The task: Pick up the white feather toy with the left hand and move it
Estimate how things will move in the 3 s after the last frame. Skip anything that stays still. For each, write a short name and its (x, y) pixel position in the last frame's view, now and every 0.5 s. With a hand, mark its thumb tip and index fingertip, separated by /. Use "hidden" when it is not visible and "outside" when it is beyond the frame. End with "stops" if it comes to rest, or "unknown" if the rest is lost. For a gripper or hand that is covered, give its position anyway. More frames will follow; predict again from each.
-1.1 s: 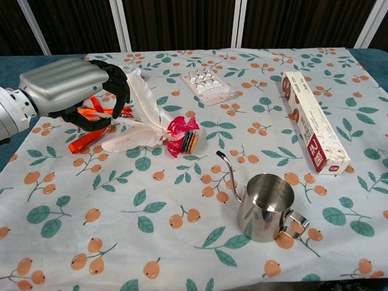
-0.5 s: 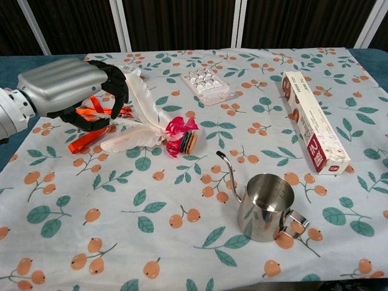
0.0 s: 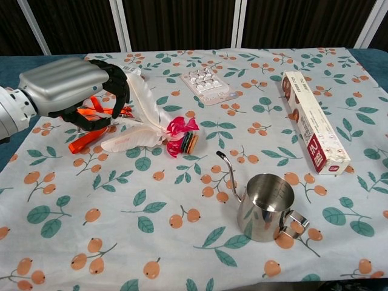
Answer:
white feather shuttlecock toy: (152, 122) (157, 119) (168, 113) (188, 113) (203, 109) (207, 109) (207, 109)
left robot hand: (109, 121)/(115, 116) (122, 109)/(127, 105) (153, 98)/(158, 95) (192, 104)/(197, 99) (198, 122)/(251, 77) (180, 80)/(239, 14) outside

